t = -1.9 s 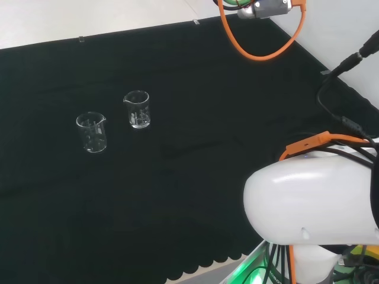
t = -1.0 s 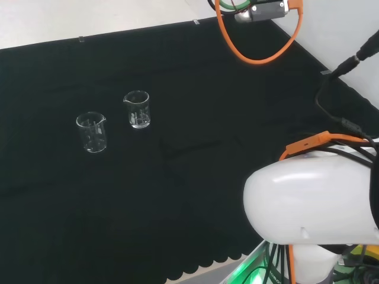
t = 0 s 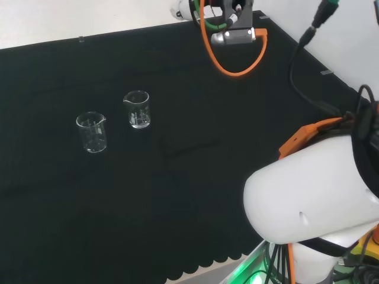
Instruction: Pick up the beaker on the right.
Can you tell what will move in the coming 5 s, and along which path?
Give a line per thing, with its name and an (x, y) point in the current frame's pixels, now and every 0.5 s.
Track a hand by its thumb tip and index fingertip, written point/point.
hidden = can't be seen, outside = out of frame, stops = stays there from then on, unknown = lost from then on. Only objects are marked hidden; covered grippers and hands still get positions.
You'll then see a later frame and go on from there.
white and black robot hand: (173, 11)/(177, 0) (175, 26)/(179, 6) (177, 37)/(179, 12) (175, 50)/(176, 24) (165, 73)/(166, 47) (155, 91)/(156, 66) (152, 98)/(151, 73) (150, 101)/(148, 76) (148, 105)/(144, 79) (145, 108)/(140, 82) (140, 110)/(136, 84)

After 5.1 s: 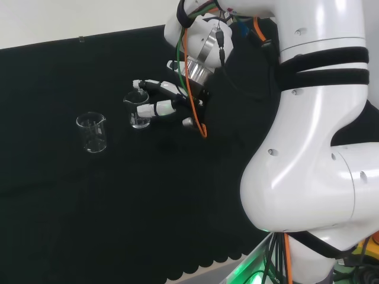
clear glass beaker with liquid: (138, 109) (138, 109) (138, 109) (138, 109) (138, 109) (138, 109) (138, 109) (138, 110) (137, 110) (135, 110) (130, 108)
white and black robot hand: (139, 111)/(134, 85) (139, 111)/(135, 85) (139, 111)/(135, 85) (137, 112)/(134, 86) (136, 113)/(133, 87) (136, 113)/(132, 86) (135, 113)/(132, 86) (133, 112)/(129, 87) (131, 113)/(127, 89) (130, 113)/(127, 94) (127, 111)/(126, 95)

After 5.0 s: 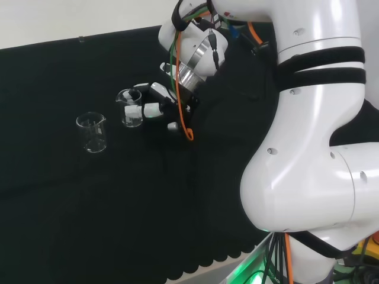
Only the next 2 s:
clear glass beaker with liquid: (130, 108) (129, 99) (131, 94) (132, 92) (133, 90)
white and black robot hand: (127, 111)/(126, 95) (126, 102)/(126, 86) (127, 97)/(127, 81) (128, 95)/(128, 79) (128, 93)/(128, 76)

